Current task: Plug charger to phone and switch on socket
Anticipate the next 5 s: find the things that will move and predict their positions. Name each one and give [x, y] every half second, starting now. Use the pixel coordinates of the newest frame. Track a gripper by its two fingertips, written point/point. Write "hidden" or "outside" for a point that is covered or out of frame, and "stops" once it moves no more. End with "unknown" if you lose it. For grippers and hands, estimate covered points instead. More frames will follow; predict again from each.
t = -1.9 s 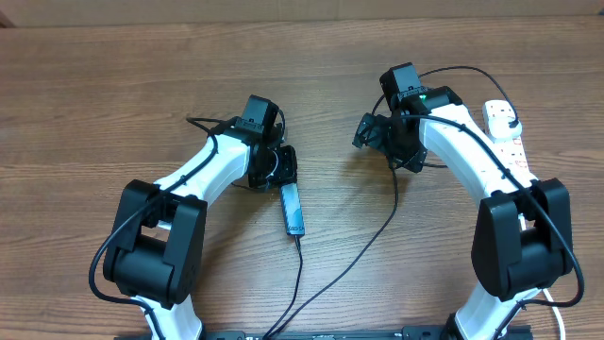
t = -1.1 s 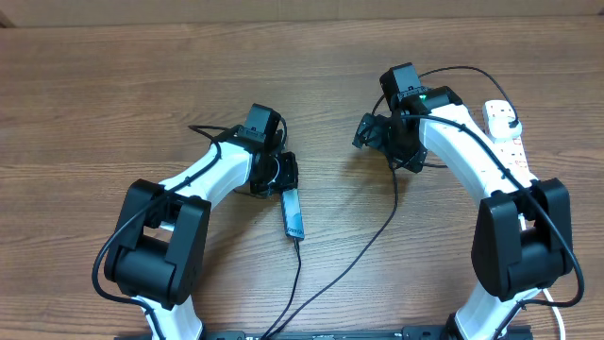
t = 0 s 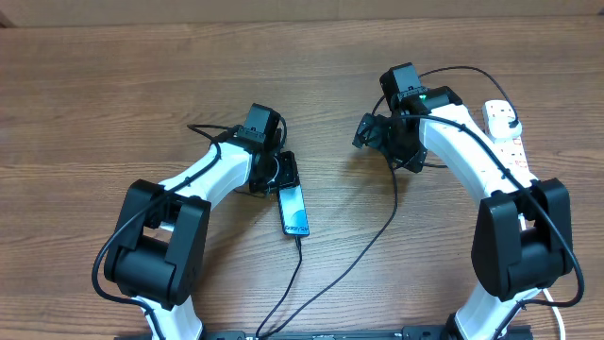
smartphone with blue screen: [293, 202] [294, 201] [294, 200] [300, 198] [304, 196] stops
robot's left gripper: [287, 184]/[297, 182] [287, 184]/[298, 181] [286, 185]/[299, 181] [286, 185]/[300, 181] [285, 186]/[300, 182] [269, 191]/[308, 182] [221, 140]/[273, 136] [205, 132]/[262, 127] stops
robot's right gripper: [360, 144]/[400, 162] [360, 144]/[400, 161] [360, 144]/[400, 161] [360, 144]/[400, 161] [360, 144]/[400, 161] [360, 144]/[400, 161] [360, 143]/[399, 160] [359, 145]/[398, 162] [371, 127]/[413, 142] [483, 53]/[526, 79] [552, 93]/[589, 122]

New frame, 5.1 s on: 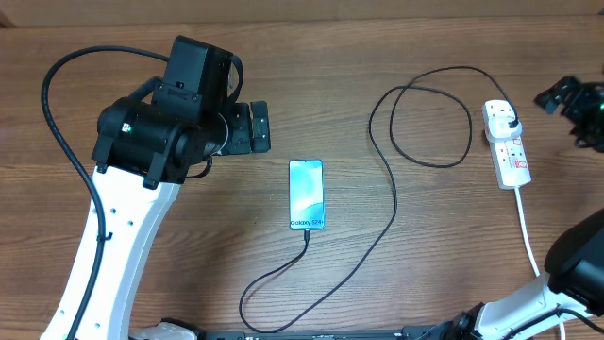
robot's right gripper: [538, 101]/[573, 128] [504, 118]/[534, 139] [503, 114]/[535, 134] [497, 117]/[527, 137] [490, 120]/[519, 140] [488, 118]/[518, 137] [488, 119]/[517, 138] [485, 118]/[513, 138] [486, 121]/[514, 147] [524, 102]/[556, 136] [559, 95]/[597, 135]

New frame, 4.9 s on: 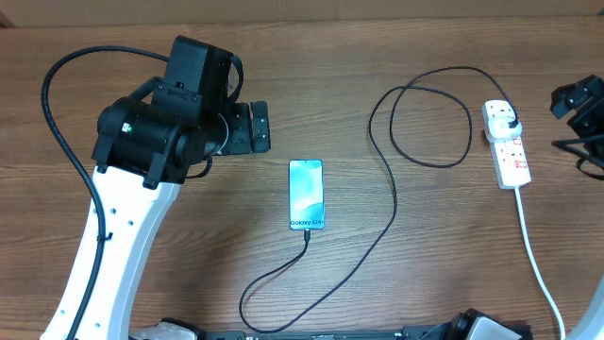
robot's left gripper: [205, 133]/[262, 127] [205, 133]/[262, 127] [205, 133]/[262, 127] [201, 125]/[258, 119] [193, 86]/[253, 78] [180, 112]/[236, 108] [151, 163]/[204, 162] [136, 184]/[189, 179] [155, 195]/[206, 191] [164, 199]/[214, 199] [165, 199]/[215, 200]

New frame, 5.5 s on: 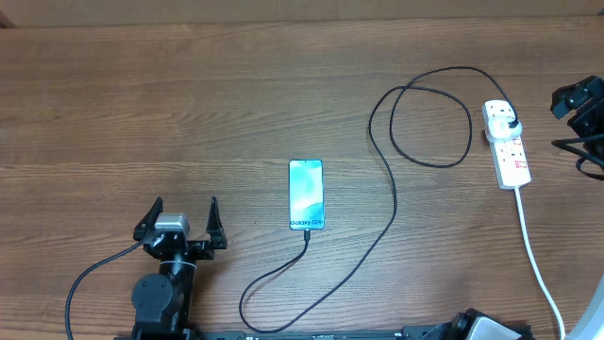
robot's right gripper: [559, 95]/[597, 136] [559, 95]/[597, 136] [559, 95]/[597, 136] [560, 95]/[598, 136] [541, 56]/[587, 86] [492, 82]/[540, 95] [487, 147]/[532, 152] [477, 171]/[518, 179] [468, 181]/[507, 194] [461, 184]/[505, 194] [457, 185]/[505, 193]

